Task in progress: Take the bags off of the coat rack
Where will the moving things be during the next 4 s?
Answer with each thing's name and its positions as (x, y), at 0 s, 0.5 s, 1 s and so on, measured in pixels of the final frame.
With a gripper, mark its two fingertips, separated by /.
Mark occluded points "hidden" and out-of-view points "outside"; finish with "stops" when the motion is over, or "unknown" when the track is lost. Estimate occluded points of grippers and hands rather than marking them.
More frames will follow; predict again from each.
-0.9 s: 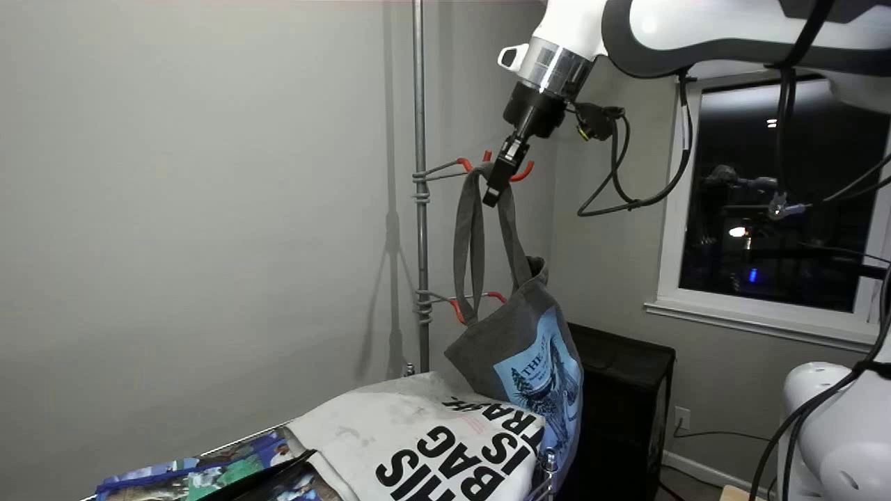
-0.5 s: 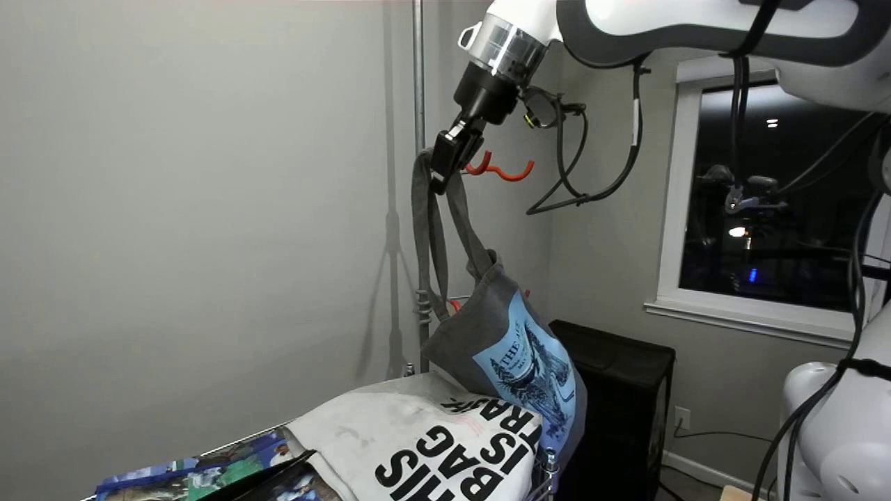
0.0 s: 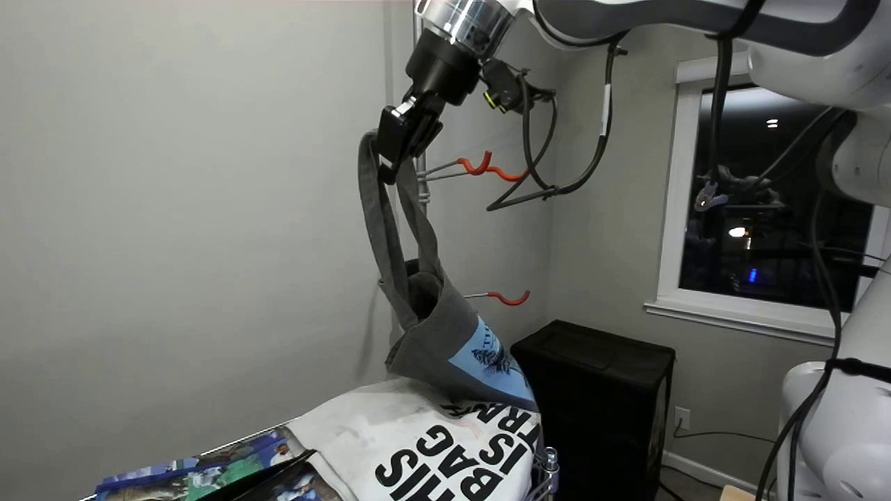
gray tote bag with blue print: (454, 333) (428, 333) (421, 339) (421, 389) (424, 445) (432, 442) (440, 440) stops
gripper: (386, 181)/(384, 182) (360, 198)/(358, 198) (352, 203)/(350, 204) (325, 314)/(322, 318) (342, 411)/(332, 451) (380, 360)/(367, 413) (450, 317)/(456, 357) (505, 264)/(514, 294) (524, 248)/(532, 274)

